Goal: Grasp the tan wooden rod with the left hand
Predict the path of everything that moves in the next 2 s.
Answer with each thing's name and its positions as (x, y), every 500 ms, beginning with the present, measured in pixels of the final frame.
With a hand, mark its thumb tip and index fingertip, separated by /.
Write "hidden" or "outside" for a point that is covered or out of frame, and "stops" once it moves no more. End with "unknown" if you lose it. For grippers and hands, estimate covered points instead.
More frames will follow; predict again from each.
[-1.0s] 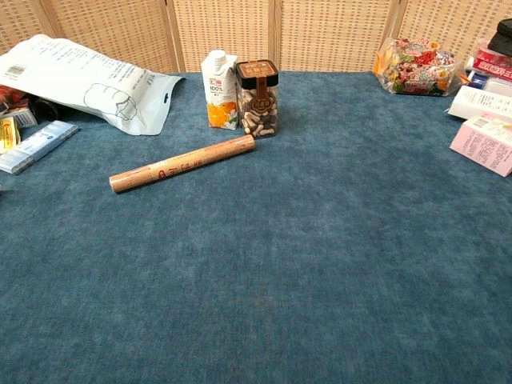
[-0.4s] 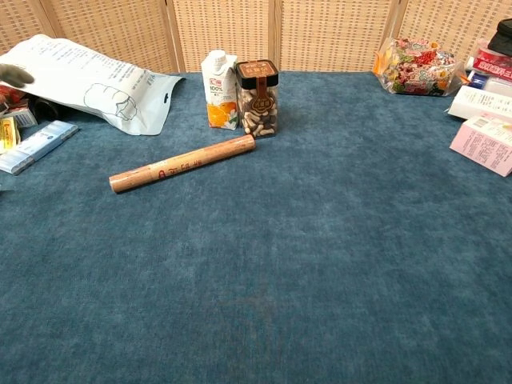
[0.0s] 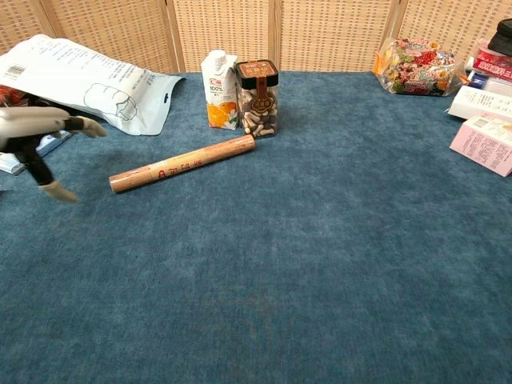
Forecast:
tan wooden rod: (182, 163) (182, 163) (182, 163) (181, 173) (172, 158)
left robot hand: (76, 200)/(105, 134) (126, 191)/(144, 130) (161, 195)/(176, 142) (164, 197)/(166, 162) (159, 178)/(155, 150)

